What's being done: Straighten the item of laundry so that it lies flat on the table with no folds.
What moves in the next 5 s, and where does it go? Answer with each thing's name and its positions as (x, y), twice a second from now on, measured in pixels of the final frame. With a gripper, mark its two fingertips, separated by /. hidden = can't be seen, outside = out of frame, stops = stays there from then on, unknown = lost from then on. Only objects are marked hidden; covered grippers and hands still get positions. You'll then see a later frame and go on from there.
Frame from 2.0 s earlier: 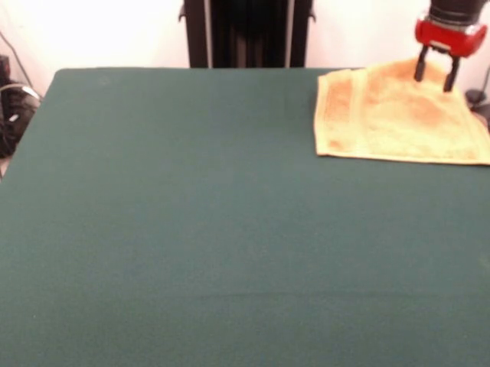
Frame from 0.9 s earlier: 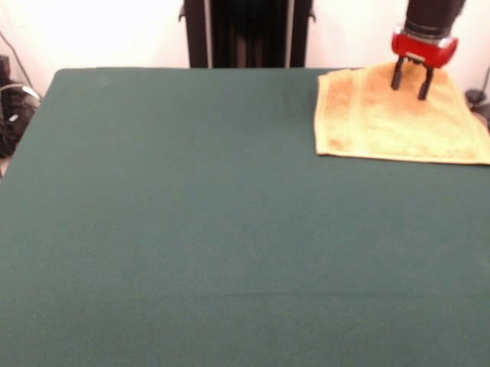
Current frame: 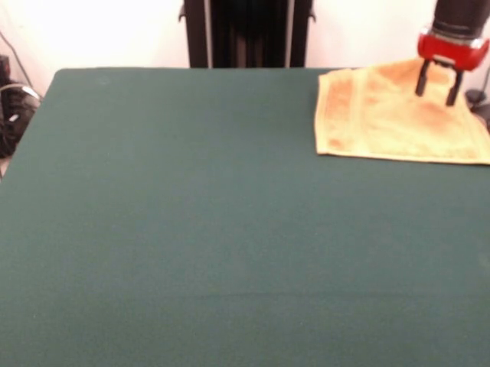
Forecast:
gripper: (440, 113)/(417, 105) (450, 100)/(424, 92) (425, 113)/(401, 104) (415, 130)/(395, 120) (411, 130)/(392, 119) (388, 134)/(370, 123) (381, 138)/(364, 126) (381, 138)/(364, 127) (379, 129)/(362, 117) (336, 127)/(320, 114) (303, 135)/(289, 122)

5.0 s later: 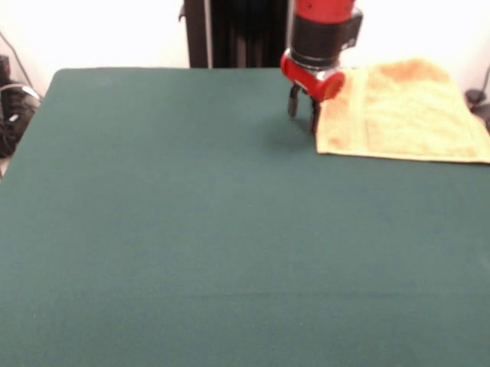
gripper: (303, 135)/(289, 122) (306, 136)/(291, 124) (317, 130)/(300, 118) (331, 130)/(313, 119) (333, 137)/(315, 126) (332, 146)/(315, 134) (330, 146)/(321, 140) (327, 145)/(327, 145) stops

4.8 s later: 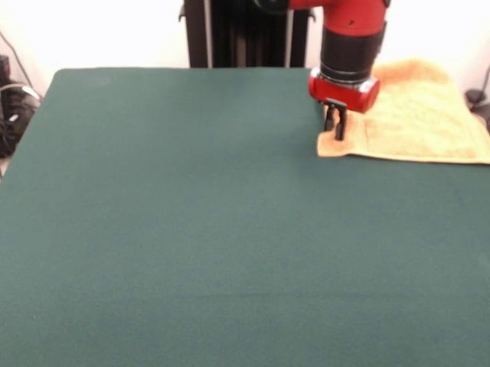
orange towel: (403, 115) (402, 115) (393, 121) (375, 127) (354, 131) (341, 135) (338, 139) (332, 143) (318, 151) (303, 160) (290, 169)
gripper: (328, 146)/(327, 146) (328, 145)/(328, 145) (321, 146)/(321, 146) (273, 140)/(273, 140) (248, 142)/(248, 142) (243, 168)/(242, 168) (241, 176)/(241, 176) (238, 180)/(238, 180) (224, 182)/(224, 182) (215, 191)/(214, 191) (205, 199)/(200, 199)

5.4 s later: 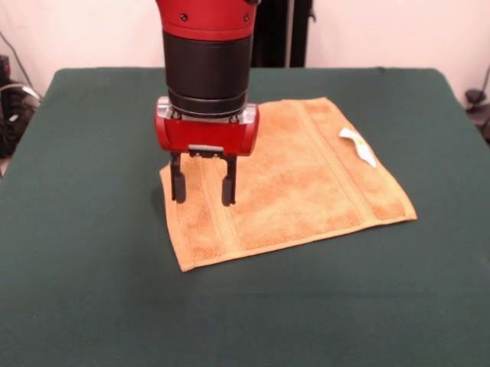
gripper: (220, 213)/(185, 209) (224, 222)/(186, 220) (229, 200)/(195, 198) (273, 187)/(243, 186) (349, 173)/(318, 174) (419, 162)/(386, 162) (423, 194)/(393, 193) (423, 197)/(393, 195) (421, 161)/(390, 157) (422, 154)/(389, 149) (415, 203)/(382, 199)

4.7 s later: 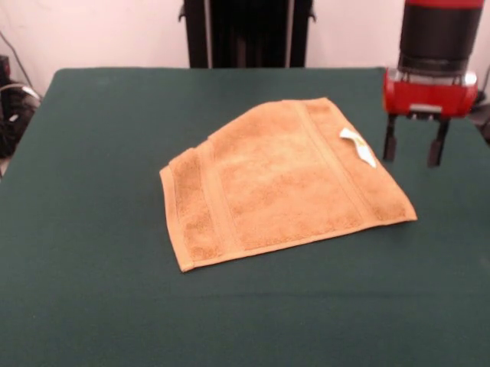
orange towel: (281, 180) (281, 180) (282, 182) (283, 185) (287, 190) (311, 196) (335, 203) (354, 211) (377, 219) (397, 228) (400, 230)
gripper: (422, 184)/(388, 180) (404, 221)/(373, 216) (397, 226)/(374, 221) (384, 226)/(384, 226) (392, 236)/(392, 236) (428, 235)/(428, 235) (462, 233)/(462, 233) (484, 237)/(484, 237) outside outside outside

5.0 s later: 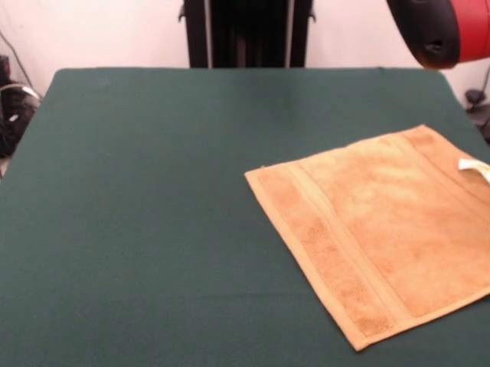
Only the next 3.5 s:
gripper: outside outside outside outside outside/(457, 187) (427, 176)/(394, 170) (386, 201)/(357, 194) (380, 201)/(352, 193)

